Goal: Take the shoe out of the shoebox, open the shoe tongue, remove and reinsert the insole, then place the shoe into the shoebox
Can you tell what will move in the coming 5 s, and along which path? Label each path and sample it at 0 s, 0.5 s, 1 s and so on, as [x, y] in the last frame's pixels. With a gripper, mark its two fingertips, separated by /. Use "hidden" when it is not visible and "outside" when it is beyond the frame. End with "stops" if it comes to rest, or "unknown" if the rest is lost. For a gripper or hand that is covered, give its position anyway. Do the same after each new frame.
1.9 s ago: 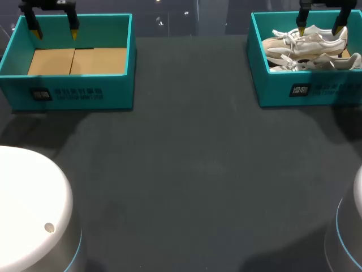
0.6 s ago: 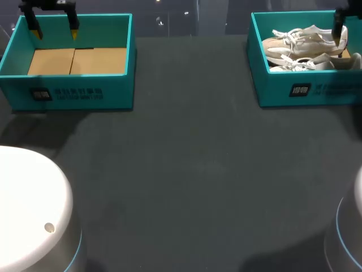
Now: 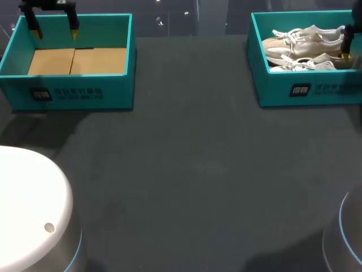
white sneaker: [313, 73] [313, 73] [313, 73] [313, 70] [314, 63] [317, 52] [320, 38] [324, 24] [316, 17] [300, 31] [279, 57]
robot's right gripper: [346, 61]/outside [349, 68]/outside [346, 74]/outside [351, 77]/[357, 77] [355, 71]/[359, 72] [361, 60]/outside outside outside outside outside [340, 52]/[347, 52]

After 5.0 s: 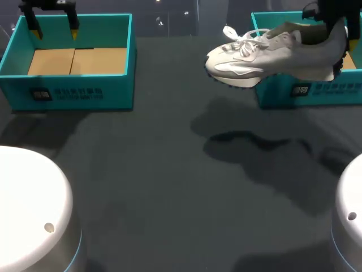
white sneaker: [279, 57] [253, 93] [226, 125] [203, 151] [192, 168] [187, 175] [183, 182] stops
robot's right gripper: [340, 52]/[347, 52] [316, 95]/[322, 95] [287, 125]/[293, 126] [264, 144]/[269, 144] [251, 161]/[256, 161] [241, 169]/[246, 168] [237, 175]/[241, 174] [238, 178]/[243, 178] [233, 177]/[250, 176] [226, 164]/[259, 168] [235, 158]/[271, 155]

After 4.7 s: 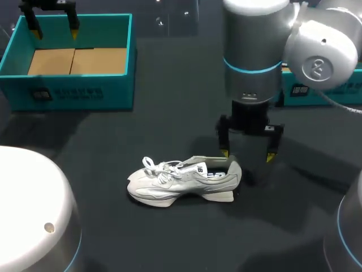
robot's right gripper: [228, 157]/[263, 161] [243, 164]/[278, 156] [265, 170]/[288, 151] [279, 176]/[285, 153] [292, 179]/[288, 150] [296, 185]/[293, 156] [295, 188]/[293, 160] [291, 190]/[290, 163] [286, 192]/[285, 166] [275, 193]/[276, 167] [262, 191]/[263, 165]

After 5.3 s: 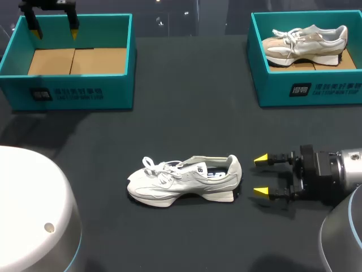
robot's left gripper: [44, 38]/[74, 38] [44, 38]/[74, 38] [44, 38]/[74, 38] [44, 38]/[74, 38] [44, 38]/[74, 38] [44, 38]/[74, 38] [44, 38]/[74, 38] [44, 38]/[74, 38] [49, 40]/[79, 39] [76, 57]/[108, 57] [105, 88]/[139, 92]
robot's right gripper: [255, 191]/[255, 166] [243, 194]/[244, 168] [232, 195]/[232, 169] [223, 196]/[223, 170] [218, 196]/[218, 171] [217, 195]/[218, 172] [222, 193]/[222, 170] stops

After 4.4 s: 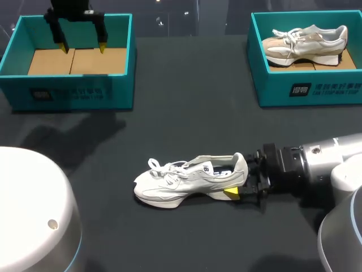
robot's left gripper: [71, 53]/[102, 52] [99, 81]/[133, 84] [128, 117]/[164, 121] [136, 117]/[172, 122] [153, 135]/[189, 140] [173, 151]/[207, 155] [187, 159]/[219, 162] [188, 163]/[218, 168] [179, 166]/[208, 174] [182, 166]/[203, 171] [188, 164]/[195, 166]

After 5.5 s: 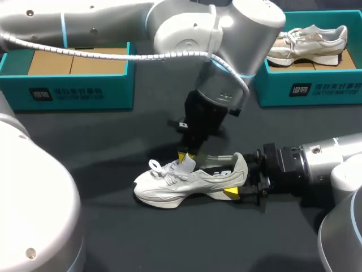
robot's left gripper: [182, 160]/[183, 160] [153, 162]/[155, 163] [139, 172]/[151, 173] [125, 171]/[141, 174] [132, 144]/[148, 148] [160, 129]/[169, 135] [186, 134]/[186, 134] [198, 144]/[198, 144] [206, 149]/[206, 149] [211, 158]/[211, 158] [210, 170]/[210, 170]

